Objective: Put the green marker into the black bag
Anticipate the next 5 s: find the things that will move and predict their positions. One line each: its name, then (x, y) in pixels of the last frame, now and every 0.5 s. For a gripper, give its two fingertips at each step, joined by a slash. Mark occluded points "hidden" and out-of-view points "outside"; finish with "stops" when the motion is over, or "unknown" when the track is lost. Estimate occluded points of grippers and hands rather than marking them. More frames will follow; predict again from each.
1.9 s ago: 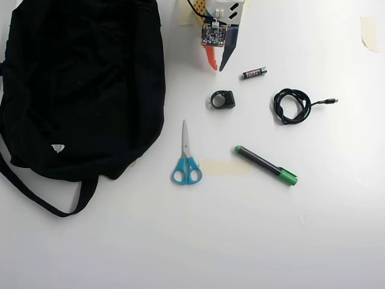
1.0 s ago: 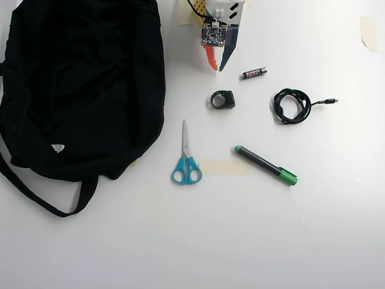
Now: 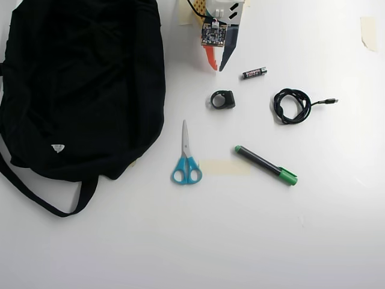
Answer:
gripper: (220, 71)/(220, 71) (220, 71)/(220, 71) (220, 72)/(220, 72) (228, 85)/(228, 85) (237, 96)/(237, 96) (246, 143)/(246, 143) (247, 175)/(247, 175) (224, 175)/(224, 175) (227, 156)/(227, 156) (226, 133)/(226, 133) (230, 124)/(230, 124)

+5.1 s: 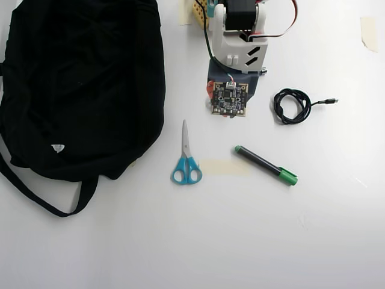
gripper: (230, 124)/(230, 124) (230, 124)/(230, 124) (239, 123)/(239, 123) (255, 118)/(255, 118) (259, 123)/(259, 123) (262, 129)/(262, 129) (259, 140)/(259, 140) (247, 155)/(247, 155) (246, 156)/(246, 156) (248, 154)/(248, 154) (254, 151)/(254, 151)

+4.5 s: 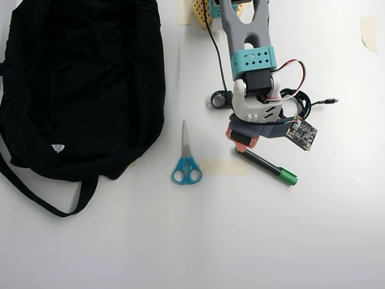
gripper: (248, 154)/(248, 154) (254, 151)/(254, 151) (255, 160)/(255, 160) (255, 159)/(254, 162) (256, 156)/(255, 160) (258, 152)/(254, 170) (258, 152)/(253, 172) (260, 151)/(256, 171) (259, 149)/(254, 170) (259, 150)/(255, 171) (263, 153)/(259, 173)

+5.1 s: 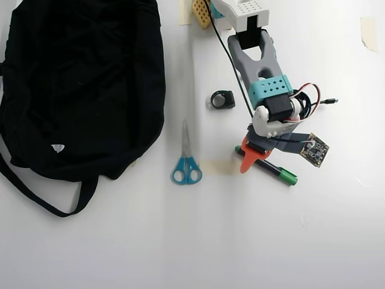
green marker: (266, 165) (266, 165) (266, 165) (266, 165) (266, 165) (266, 165) (266, 164) (269, 161) (271, 159) stops
gripper: (263, 153)/(259, 173) (261, 152)/(258, 172) (261, 152)/(257, 172) (261, 152)/(257, 172) (261, 152)/(257, 172) (259, 149)/(256, 167) (260, 149)/(257, 162) (261, 152)/(260, 158) stops

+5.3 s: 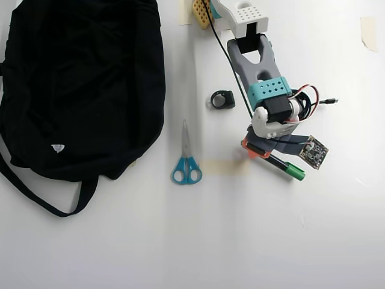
green marker: (273, 159) (274, 158) (274, 158) (262, 162) (244, 167) (235, 169) (232, 169) (233, 164) (234, 149) (227, 131) (197, 118)
gripper: (263, 155)/(263, 159) (264, 153)/(263, 157) (264, 153)/(263, 157) (258, 153)/(256, 157) (242, 157)/(240, 160) (237, 158)/(234, 161) (235, 158)/(232, 161) (236, 155)/(233, 157) (239, 141)/(235, 144) (237, 121)/(234, 124) (227, 108)/(223, 110)

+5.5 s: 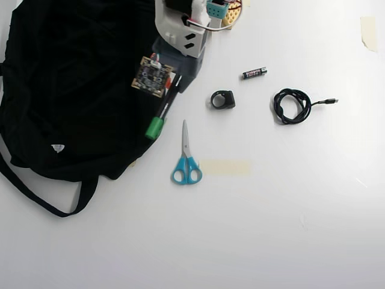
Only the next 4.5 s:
green marker: (167, 104) (102, 61) (68, 40) (91, 74) stops
gripper: (180, 101)/(176, 102) (118, 63)/(113, 62) (82, 47)/(77, 44) (100, 59)/(81, 50) (218, 90)/(218, 90) (230, 70)/(230, 70) (231, 69)/(231, 69) (226, 69)/(226, 69) stops

